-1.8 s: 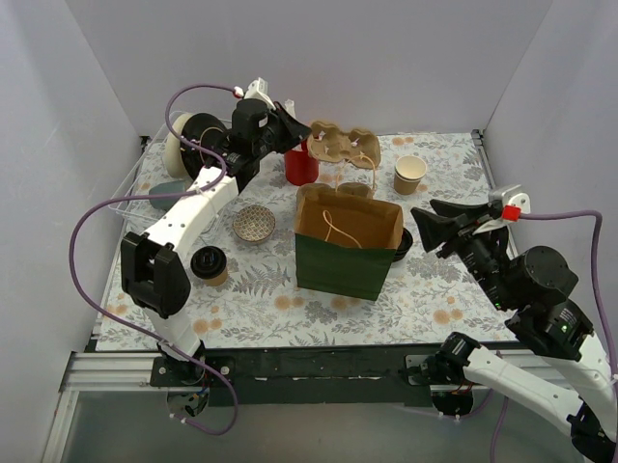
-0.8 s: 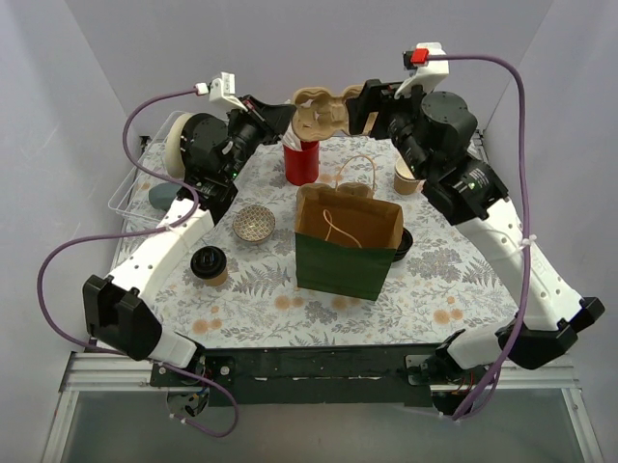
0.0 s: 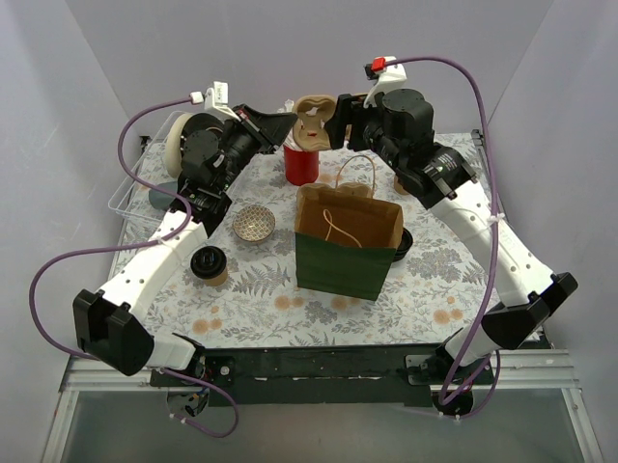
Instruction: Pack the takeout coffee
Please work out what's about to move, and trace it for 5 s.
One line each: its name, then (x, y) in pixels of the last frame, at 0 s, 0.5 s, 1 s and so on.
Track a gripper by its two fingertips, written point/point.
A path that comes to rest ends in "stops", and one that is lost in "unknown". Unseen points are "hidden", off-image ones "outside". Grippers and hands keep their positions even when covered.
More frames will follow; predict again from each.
brown pulp cup carrier: (336, 122) (335, 122) (336, 126) (360, 138) (383, 162) (376, 182) (387, 181) (373, 191) (356, 202) (353, 205) (353, 207)
green paper bag: (347, 244) (347, 244) (347, 244) (347, 244) (347, 244) (347, 244) (347, 244) (342, 249) (338, 254) (335, 250) (334, 244)
robot's left gripper: (294, 114)/(296, 114) (294, 115)/(296, 115) (294, 119)/(296, 118) (270, 131)/(288, 126) (280, 193)/(300, 190) (288, 206)/(307, 204) (301, 199)/(313, 197) (301, 211)/(303, 210) (297, 216)/(298, 216) (295, 227)/(296, 226) (288, 222)/(289, 222)
robot's right gripper: (328, 123)/(356, 119) (326, 123)/(352, 119) (333, 126)/(345, 124) (346, 119)/(358, 116) (390, 165)/(401, 160) (371, 180)/(381, 175) (387, 174)/(395, 168) (389, 184)/(397, 180) (362, 192)/(368, 189) (344, 229)/(346, 226) (353, 202)/(354, 197)

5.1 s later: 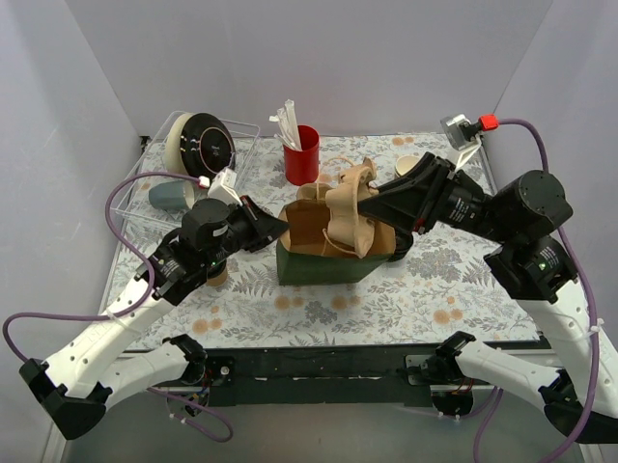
brown pulp cup carrier: (353, 207) (344, 214) (340, 218) (340, 225) (347, 235) (347, 226) (340, 233) (337, 242) (329, 241) (328, 241) (328, 247)
green paper bag: (333, 243) (334, 245) (336, 248) (337, 248) (328, 248) (327, 251) (329, 255) (327, 257) (329, 261) (330, 268) (325, 272)
robot's left gripper: (287, 223)/(288, 223) (285, 228)/(287, 227) (286, 227)/(287, 227) (287, 227)/(288, 227) (286, 227)/(287, 226) (285, 230)/(286, 230) (286, 239)/(287, 239) (287, 237)/(288, 236) (286, 240)/(287, 239) (286, 246)/(287, 246) (286, 248)/(287, 247)
robot's right gripper: (355, 201)/(355, 196) (344, 204)/(347, 201) (343, 208)/(346, 206) (346, 224)/(350, 222) (352, 233)/(357, 232) (351, 228)/(357, 230) (339, 228)/(345, 230) (336, 247)/(344, 248) (332, 247)/(342, 249) (323, 239)/(334, 241) (324, 249)/(336, 250)

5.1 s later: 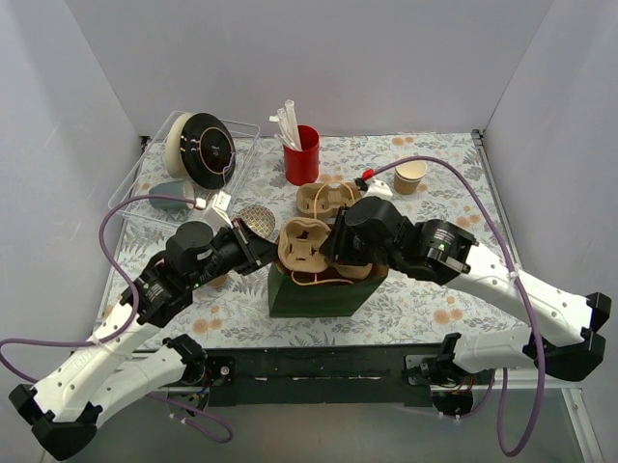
brown pulp cup carrier: (324, 249) (332, 243) (326, 252) (322, 257) (320, 264) (321, 270) (321, 273) (320, 278) (323, 287) hidden hidden
robot's left gripper: (285, 249)/(286, 248) (282, 253)/(283, 252) (283, 251)/(285, 250) (278, 250)/(279, 249) (276, 258)/(277, 257) (262, 266)/(276, 257) (267, 247)/(282, 239) (280, 253)/(281, 252) (284, 254)/(285, 254) (284, 255)/(286, 254) (275, 246)/(296, 238)
robot's right gripper: (322, 248)/(334, 249) (338, 243)/(349, 245) (323, 252)/(335, 252) (318, 258)/(330, 257) (319, 268)/(332, 266) (320, 270)/(332, 268) (322, 271)/(334, 268) (320, 274)/(331, 271) (323, 277)/(334, 274) (315, 275)/(342, 269) (305, 258)/(334, 254)

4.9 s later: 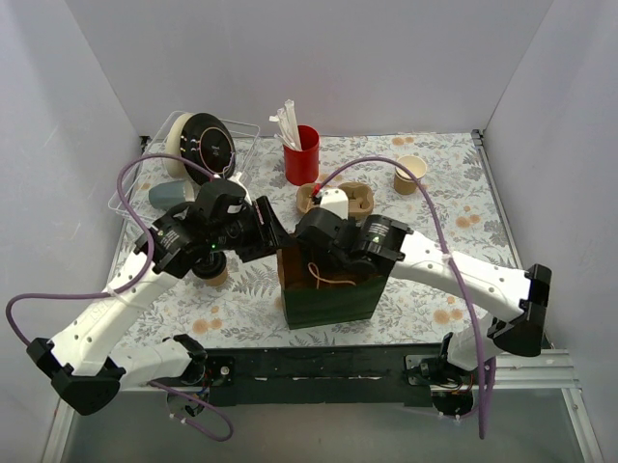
brown pulp cup carrier: hidden (330, 292) (331, 290) (333, 275) (319, 248) (326, 233) (328, 239) (334, 251) hidden (311, 289) (320, 288)
green paper bag: (332, 278) (335, 279) (335, 274) (337, 261) (326, 245) (326, 246) (328, 250) (330, 243) (308, 256) (311, 273) (319, 268)
robot's left gripper: (277, 249)/(294, 242) (270, 253)/(295, 244) (273, 272)/(289, 266) (292, 261)/(294, 260) (281, 251)/(282, 251) (291, 252)/(292, 253) (291, 247)/(293, 248) (294, 247)/(298, 247) (256, 223)/(288, 213) (230, 240)/(268, 228) (208, 250)/(243, 226)
robot's right gripper: (306, 262)/(335, 257) (336, 229)/(360, 227) (372, 240)/(396, 238) (382, 237)/(382, 237) (366, 229)/(366, 229) (360, 227)/(360, 227) (361, 231)/(361, 231) (366, 231)/(366, 231) (354, 240)/(354, 240) (359, 244)/(359, 244) (366, 245)/(366, 245)

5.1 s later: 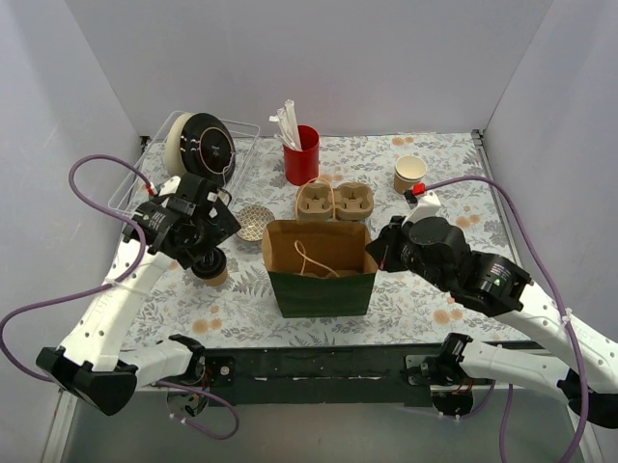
robot's left gripper: (200, 255)/(233, 230) (191, 264)/(219, 239) (192, 273)/(219, 247) (193, 269)/(220, 244) (189, 273)/(207, 243) (195, 276)/(209, 246) (197, 274)/(210, 246) (198, 276)/(211, 249) (199, 275)/(211, 251) (199, 275)/(210, 252) (196, 281)/(208, 258)
robot's right gripper: (368, 245)/(368, 245) (370, 246)/(375, 246) (370, 248)/(377, 247) (373, 246)/(381, 245) (375, 246)/(382, 245) (375, 245)/(382, 244) (379, 246)/(385, 245) stops

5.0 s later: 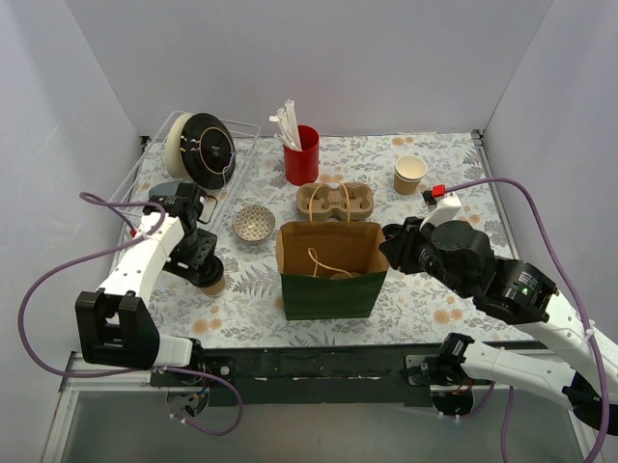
brown pulp cup carrier: (327, 288) (327, 288) (327, 288) (327, 288) (327, 288) (327, 287) (338, 262) (340, 258) (319, 270) (319, 271) (328, 266)
green paper bag: (331, 270) (331, 270) (331, 270) (331, 270) (330, 270) (329, 268) (340, 258) (338, 247) (325, 262) (327, 266) (334, 257)
coffee cup with black lid: (208, 274) (206, 249) (224, 212) (254, 171) (274, 168) (287, 189) (321, 213) (317, 220) (309, 225) (314, 226) (320, 244)
robot's left gripper: (196, 281)/(208, 258) (189, 260)/(207, 238) (202, 206)/(225, 191) (225, 148)/(247, 144) (248, 166)/(266, 171) (255, 185)/(270, 195) (295, 197)/(309, 218) (292, 205)/(306, 231) (283, 210)/(298, 236) (285, 216)/(299, 241) (294, 224)/(305, 251)
robot's right gripper: (381, 244)/(387, 244) (379, 240)/(393, 238) (379, 232)/(395, 232) (372, 243)/(385, 242) (374, 249)/(393, 247) (375, 252)/(376, 252) (380, 226)/(380, 226) (380, 244)/(380, 244) (373, 250)/(373, 250) (376, 252)/(376, 252) (382, 244)/(382, 244)

